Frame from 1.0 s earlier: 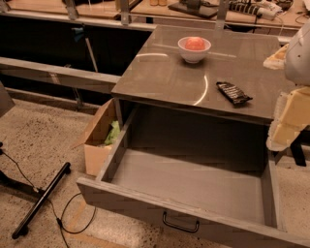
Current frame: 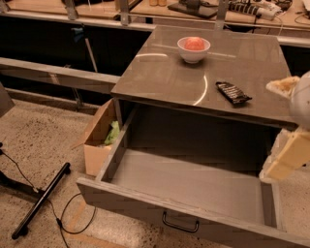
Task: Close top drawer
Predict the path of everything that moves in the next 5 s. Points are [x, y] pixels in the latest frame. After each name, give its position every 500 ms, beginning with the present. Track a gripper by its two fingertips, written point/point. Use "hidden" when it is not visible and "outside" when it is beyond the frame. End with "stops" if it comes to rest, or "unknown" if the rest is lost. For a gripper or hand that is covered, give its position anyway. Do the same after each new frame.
white robot gripper with yellow fingers: [267, 86]/[263, 178] [262, 105]/[256, 195] [256, 124]/[250, 211] [251, 143]/[244, 228] [246, 161]/[239, 246] [242, 194]/[241, 246] [238, 215]/[238, 246] [232, 230]/[232, 242] [226, 234]/[226, 240] [229, 238]/[229, 243] [229, 232]/[228, 238]

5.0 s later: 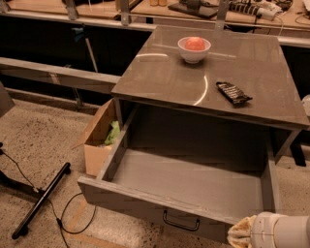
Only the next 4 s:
grey top drawer with black handle: [192, 174] [194, 169] [194, 164] [196, 155] [198, 143] [200, 131] [201, 124] stops
white robot gripper with yellow fingers: [229, 232]/[228, 238] [227, 224]/[226, 229] [222, 216]/[221, 220] [217, 200]/[216, 205] [211, 181]/[210, 186] [206, 166]/[206, 171] [202, 156]/[202, 161] [205, 157]/[205, 162] [215, 161]/[214, 166]

